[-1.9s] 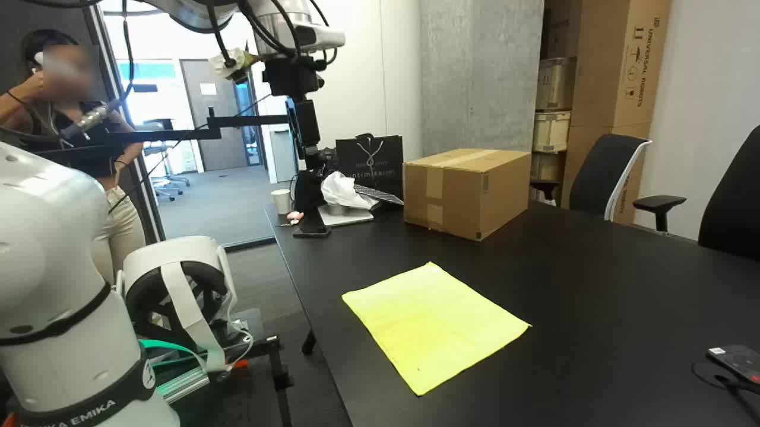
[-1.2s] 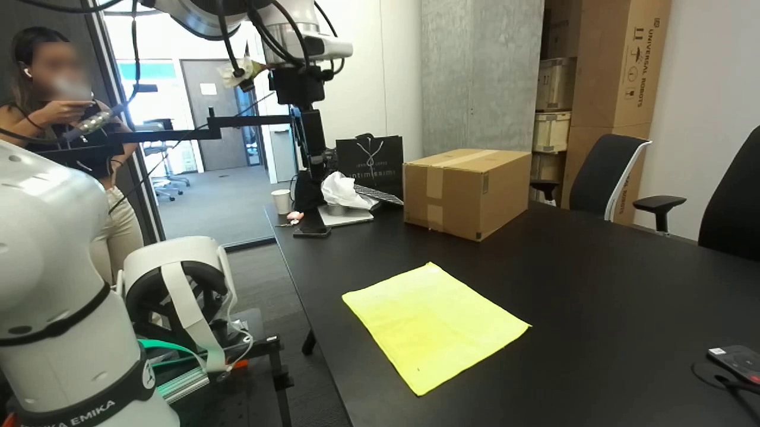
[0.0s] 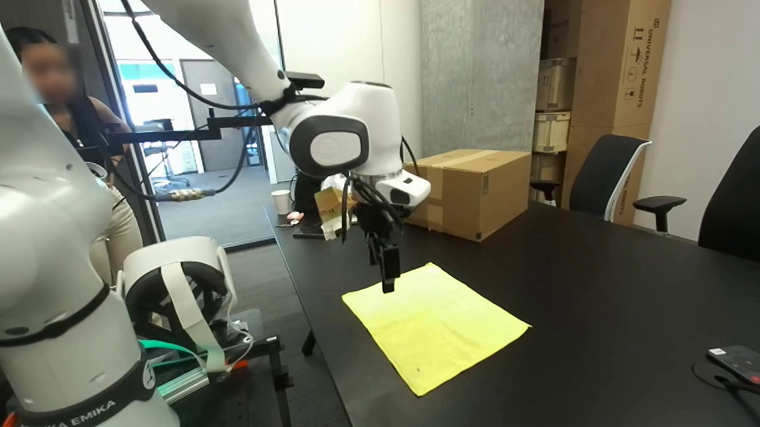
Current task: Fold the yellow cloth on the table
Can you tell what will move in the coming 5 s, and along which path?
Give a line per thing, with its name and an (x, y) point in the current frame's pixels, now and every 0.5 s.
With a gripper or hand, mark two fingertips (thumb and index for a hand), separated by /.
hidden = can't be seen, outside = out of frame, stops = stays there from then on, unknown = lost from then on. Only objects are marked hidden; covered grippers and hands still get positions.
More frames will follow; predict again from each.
human hand on the left: outside outside (115, 114)/(123, 121) outside outside outside outside outside outside outside (132, 180)/(142, 190)
gripper: (389, 290)/(376, 265) (394, 331)/(382, 299) (408, 359)/(394, 325) (425, 387)/(407, 350) (441, 399)/(420, 361) (442, 400)/(421, 360) (437, 399)/(416, 361) (433, 391)/(412, 356) (425, 380)/(416, 364) (426, 373)/(424, 369) (445, 340)/(443, 337)

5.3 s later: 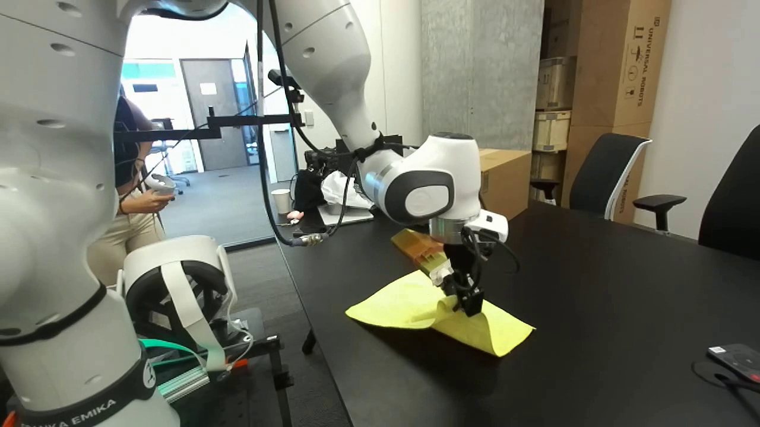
human hand on the left: (158, 190)/(173, 198) (175, 204)/(190, 209) (156, 196)/(171, 202) outside outside (124, 171)/(140, 178) (127, 176)/(143, 182) (129, 179)/(144, 185) (129, 181)/(144, 187) (130, 181)/(145, 187) (134, 174)/(148, 180)
gripper: (458, 317)/(455, 314) (483, 290)/(480, 288) (514, 311)/(506, 303) (514, 308)/(496, 288) (445, 314)/(427, 294) (387, 314)/(371, 296) (372, 309)/(357, 292) (376, 318)/(360, 302) (384, 319)/(366, 303) (387, 323)/(369, 307) (387, 324)/(375, 312)

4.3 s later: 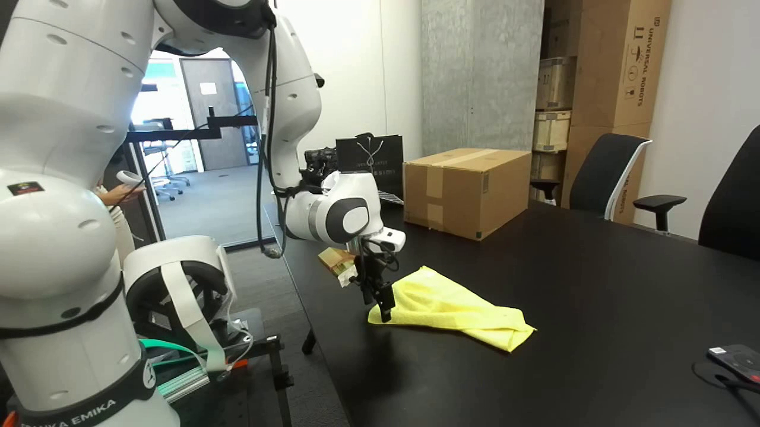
human hand on the left: (128, 184)/(144, 190) (132, 177)/(147, 183) (136, 171)/(150, 176) (142, 165)/(155, 170) (163, 169)/(176, 173) (185, 173)/(198, 177) (203, 174)/(216, 178) (193, 157)/(208, 159) (158, 141)/(169, 145) outside outside
gripper: (386, 320)/(369, 304) (387, 326)/(371, 310) (388, 320)/(381, 314) (394, 310)/(393, 309) (401, 286)/(399, 286) (425, 259)/(423, 259) (438, 261)/(436, 261) (436, 257)/(421, 259) (435, 246)/(407, 247) (429, 239)/(401, 235) (366, 240)/(351, 226)

